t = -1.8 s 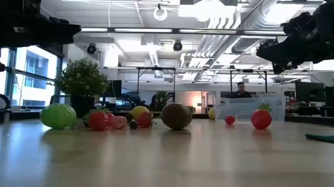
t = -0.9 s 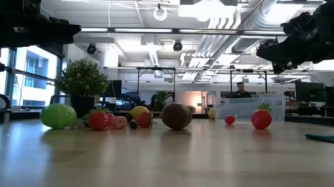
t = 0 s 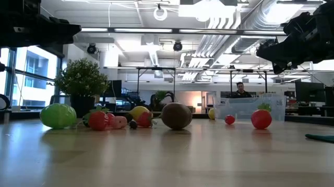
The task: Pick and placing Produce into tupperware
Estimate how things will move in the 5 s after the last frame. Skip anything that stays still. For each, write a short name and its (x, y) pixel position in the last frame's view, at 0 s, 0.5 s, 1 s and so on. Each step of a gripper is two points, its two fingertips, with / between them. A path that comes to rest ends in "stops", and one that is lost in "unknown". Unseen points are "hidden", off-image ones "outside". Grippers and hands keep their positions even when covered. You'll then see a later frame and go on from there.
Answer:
robot's left gripper: (81, 29)/(81, 29) (81, 29)/(80, 29) (81, 29)/(80, 29) outside outside outside (124, 13)/(124, 13) (125, 18)/(125, 18) stops
robot's right gripper: (256, 56)/(256, 56) (256, 56)/(256, 56) (256, 56)/(256, 56) (256, 56)/(256, 56) (257, 24)/(257, 24) outside (250, 40)/(250, 40) (250, 74)/(250, 74) (250, 79)/(250, 79) (238, 99)/(238, 99) (226, 117)/(226, 117)

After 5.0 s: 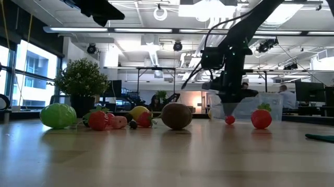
clear plastic container: (246, 108) (227, 107) (208, 107) (190, 106) (187, 106) (186, 106) (184, 106) stops
red cherry: (230, 119) (224, 120) (219, 120) (221, 120) (224, 120) (224, 120) (221, 120) stops
robot's right gripper: (226, 117)/(226, 117) (204, 117)/(204, 117) (177, 111)/(177, 111) (156, 108)/(156, 108) (161, 110)/(161, 110) (174, 111)/(174, 111) (170, 110)/(170, 110) (165, 82)/(165, 82) (203, 41)/(203, 41) (245, 43)/(245, 43) (232, 57)/(232, 57)

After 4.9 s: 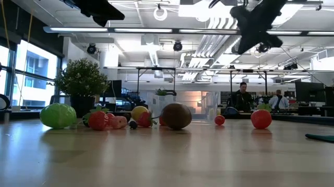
robot's right gripper: (238, 55)/(238, 55) (214, 74)/(217, 75) (214, 90)/(220, 91) (211, 101)/(222, 102) (209, 109)/(220, 110) (208, 113)/(219, 115) (207, 117)/(219, 119) (207, 117)/(218, 118) (208, 116)/(219, 118) (208, 116)/(219, 118) (206, 115)/(215, 117)

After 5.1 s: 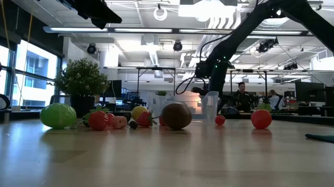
yellow lemon: (211, 111) (202, 63) (192, 31) (186, 70) (188, 102) (190, 110) (192, 113) stops
robot's right gripper: (204, 114)/(214, 116) (195, 71)/(201, 77) (186, 21)/(190, 28) (178, 75)/(183, 78) (182, 110)/(186, 111) (184, 112)/(188, 112) (184, 112)/(187, 112) (182, 90)/(187, 91) (222, 33)/(230, 42) (253, 9)/(246, 20) (264, 47)/(246, 53)

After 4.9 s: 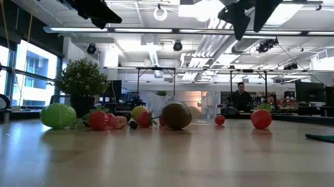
red strawberry with green leaves: (261, 118) (261, 118) (261, 118) (259, 118) (261, 118) (257, 114) (241, 99) hidden (190, 29) (186, 65) (183, 95)
robot's right gripper: (257, 35)/(241, 42) (267, 87)/(249, 88) (265, 102)/(247, 101) (270, 123)/(252, 121) (270, 126)/(253, 124) (268, 126)/(253, 125) (234, 85)/(223, 87) outside (185, 1)/(187, 6) (182, 72)/(184, 74) (181, 104)/(182, 106)

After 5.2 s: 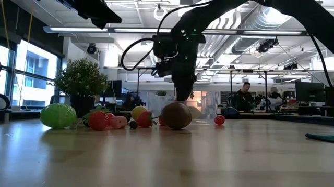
red strawberry with green leaves: (182, 99) (181, 100) hidden hidden (163, 114) stops
robot's right gripper: (180, 106)/(181, 107) (176, 106)/(178, 107) (172, 106)/(174, 107) (179, 97)/(180, 99) (189, 27)/(190, 36) (208, 8)/(212, 20) (184, 54)/(189, 58) (180, 57)/(187, 57) (178, 63)/(198, 70) (172, 69)/(191, 75) (168, 71)/(187, 77)

